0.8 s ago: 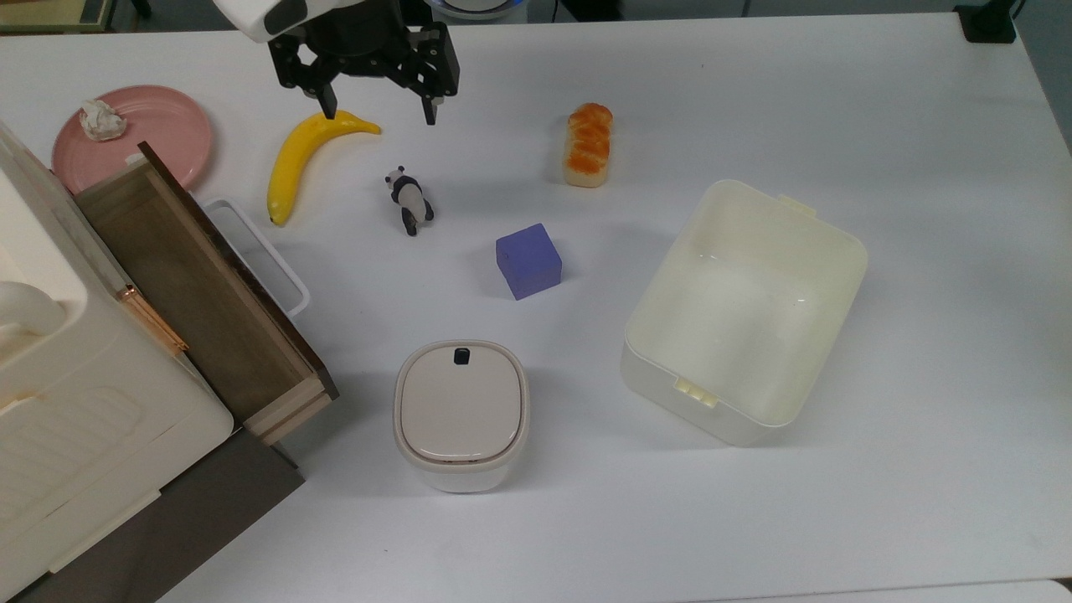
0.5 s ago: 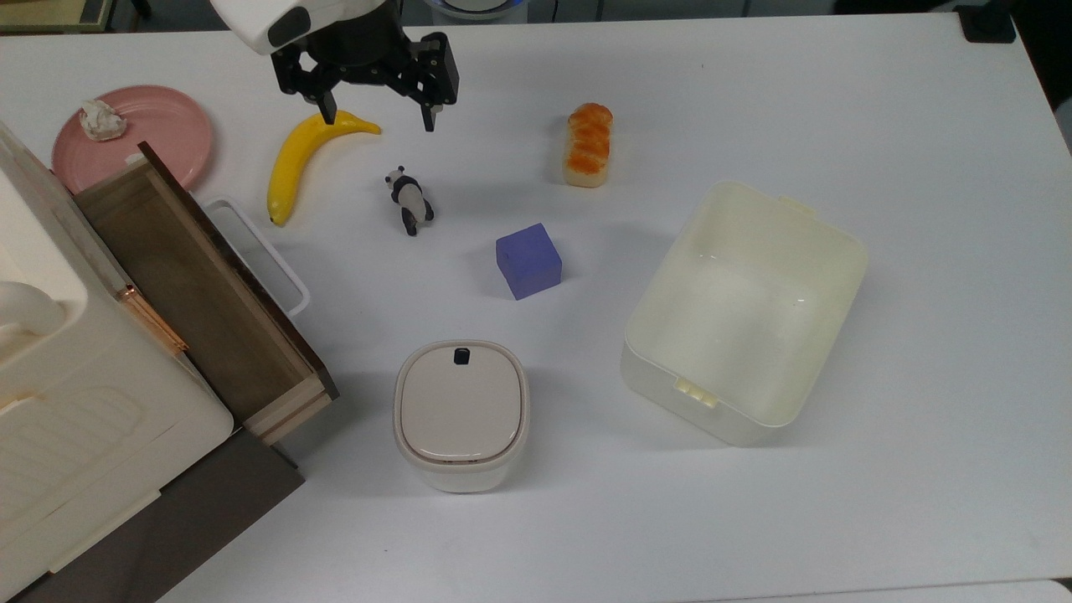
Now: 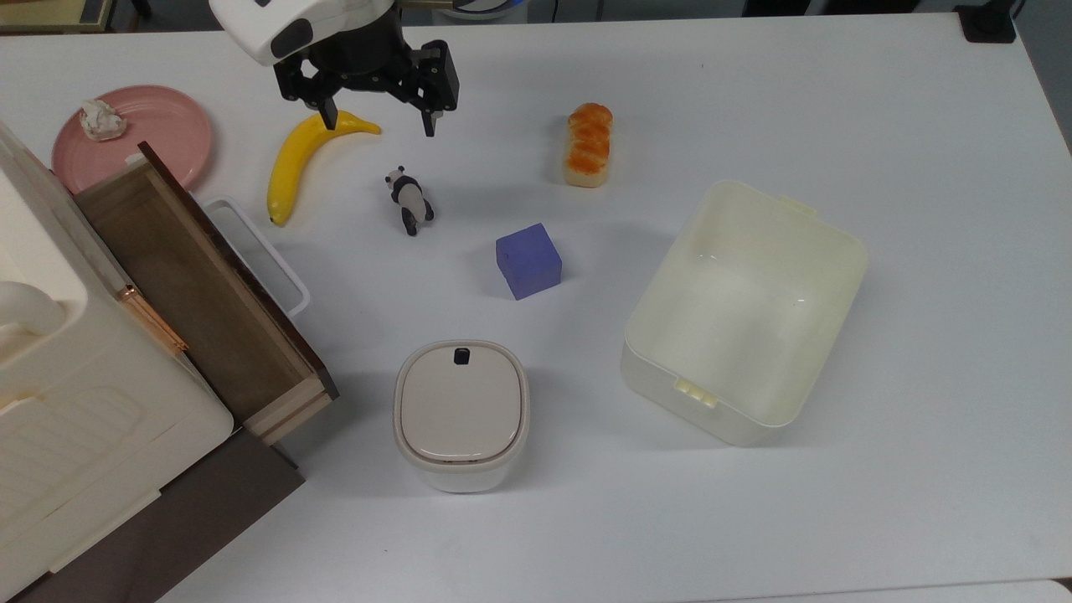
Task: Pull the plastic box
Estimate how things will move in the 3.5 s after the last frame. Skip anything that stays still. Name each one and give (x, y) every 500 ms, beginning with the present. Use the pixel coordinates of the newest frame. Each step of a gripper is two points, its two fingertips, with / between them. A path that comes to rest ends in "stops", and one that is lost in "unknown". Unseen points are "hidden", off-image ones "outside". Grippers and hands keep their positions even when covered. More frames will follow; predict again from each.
translucent plastic box: (744, 313) (744, 313) (744, 313) (744, 313) (744, 313) (744, 313) (700, 292) (683, 284)
gripper: (336, 125)/(426, 131) (352, 156)/(441, 140) (464, 195)/(536, 152) (610, 232)/(662, 181) (683, 289)/(721, 236) (676, 297)/(710, 245) (620, 272)/(655, 216) (613, 252)/(654, 197)

